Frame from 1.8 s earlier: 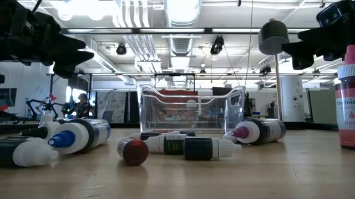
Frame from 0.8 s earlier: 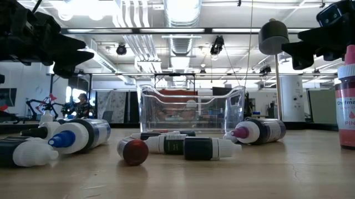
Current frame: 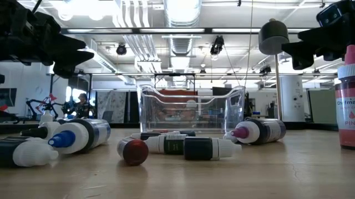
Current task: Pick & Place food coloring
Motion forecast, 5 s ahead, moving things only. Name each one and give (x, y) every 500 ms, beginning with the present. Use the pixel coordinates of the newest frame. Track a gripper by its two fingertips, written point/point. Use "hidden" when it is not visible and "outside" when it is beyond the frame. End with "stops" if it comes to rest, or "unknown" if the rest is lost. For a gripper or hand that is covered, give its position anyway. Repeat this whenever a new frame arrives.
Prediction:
robot's right gripper: (297, 37)/(281, 47) (297, 37)/(281, 48) (297, 37)/(281, 47) (297, 37)/(281, 47) (297, 37)/(281, 48) (295, 35)/(280, 48) (274, 45)/(274, 65) (269, 35)/(269, 55) (292, 64)/(303, 80) (310, 55)/(317, 73) (332, 32)/(334, 51)

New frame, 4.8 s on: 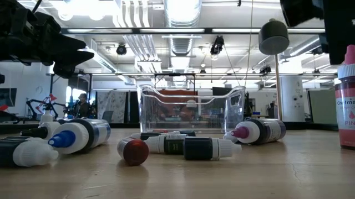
pink food coloring bottle: (352, 104) (352, 104) (352, 104) (352, 104) (352, 104) (352, 104) (352, 104) (353, 103) (338, 100) (291, 83) (238, 59)
robot's right gripper: (331, 40)/(335, 62) (337, 25)/(334, 38) outside outside outside outside/(345, 71) (353, 72)/(339, 74) outside/(348, 76) (350, 77)/(341, 78) (292, 67)/(291, 67) (225, 27)/(229, 28)

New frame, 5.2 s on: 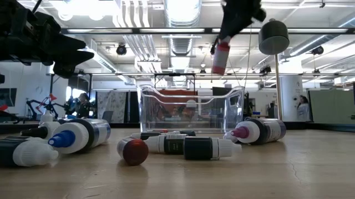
pink food coloring bottle: (221, 54) (228, 95) (236, 109) stops
violet food coloring bottle: (261, 131) (261, 131) (261, 131) (261, 131) (261, 131) (261, 131) (261, 131) (265, 131) (268, 127) (223, 91) (245, 92)
robot's right gripper: (220, 42)/(224, 43) (223, 81)/(227, 81) (230, 96)/(235, 96) (221, 78)/(227, 77) (274, 56)/(242, 58) (255, 102)/(227, 99) (257, 134)/(229, 124) (264, 146)/(240, 138) (250, 133)/(238, 129) (193, 78)/(202, 82) (218, 59)/(228, 65)

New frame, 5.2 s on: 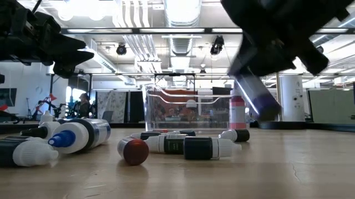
violet food coloring bottle: (254, 92) (272, 118) (273, 131) (274, 131) (272, 131) (272, 131) (272, 131) (272, 131) (272, 131) (273, 131) (275, 131)
small dark bottle with white cap: (235, 135) (222, 135) (195, 135) stops
robot's right gripper: (231, 78)/(242, 82) (241, 89)/(252, 94) (250, 100)/(265, 105) (272, 103)/(299, 107) (245, 120)/(269, 123) (242, 132)/(265, 135) (236, 127)/(258, 130) (226, 118)/(245, 122) (224, 114)/(242, 116) (241, 121)/(263, 123) (243, 134)/(264, 134)

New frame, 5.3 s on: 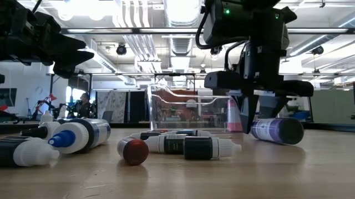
violet food coloring bottle: (277, 130) (261, 105) (279, 89) (267, 97) (260, 102) (259, 105) (259, 108) stops
robot's right gripper: (247, 134)/(259, 134) (237, 100)/(247, 101) (251, 74)/(261, 77) (247, 80)/(257, 83) (249, 84)/(260, 86) (246, 83)/(257, 84) (241, 70)/(252, 72) (264, 52)/(284, 58) (250, 59)/(279, 68) stops

